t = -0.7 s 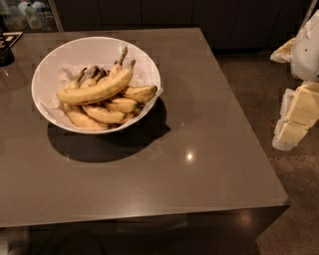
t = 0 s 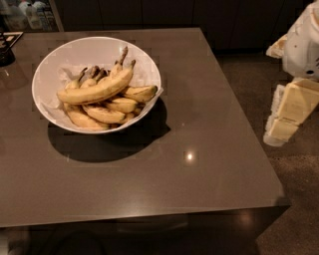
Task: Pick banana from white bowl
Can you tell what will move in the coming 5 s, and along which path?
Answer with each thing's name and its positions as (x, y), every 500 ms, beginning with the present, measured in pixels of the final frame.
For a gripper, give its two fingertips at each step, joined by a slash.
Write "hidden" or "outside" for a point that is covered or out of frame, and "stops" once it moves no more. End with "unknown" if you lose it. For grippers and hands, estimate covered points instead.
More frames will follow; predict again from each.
robot gripper: (273, 142)/(268, 53) (255, 134)/(251, 47) (238, 126)/(235, 42) (217, 121)/(214, 38) (184, 114)/(183, 34) (183, 111)/(183, 31) (163, 105)/(159, 29) (136, 99)/(128, 29) (123, 99)/(115, 35) (116, 101)/(107, 42) (113, 105)/(105, 51)

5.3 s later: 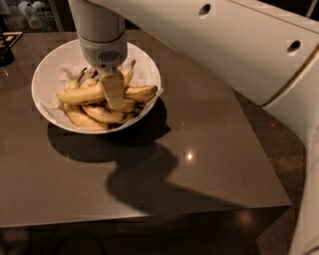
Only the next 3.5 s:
yellow banana: (99, 89) (99, 89) (99, 90) (100, 90) (103, 90) (110, 83) (117, 83) (123, 86)
robot gripper: (116, 107)/(107, 54) (119, 109)/(111, 63) (120, 109)/(113, 76) (120, 107)/(114, 81) (121, 100)/(117, 80) (129, 93)/(125, 73) (137, 94)/(132, 72) (146, 100)/(140, 75)

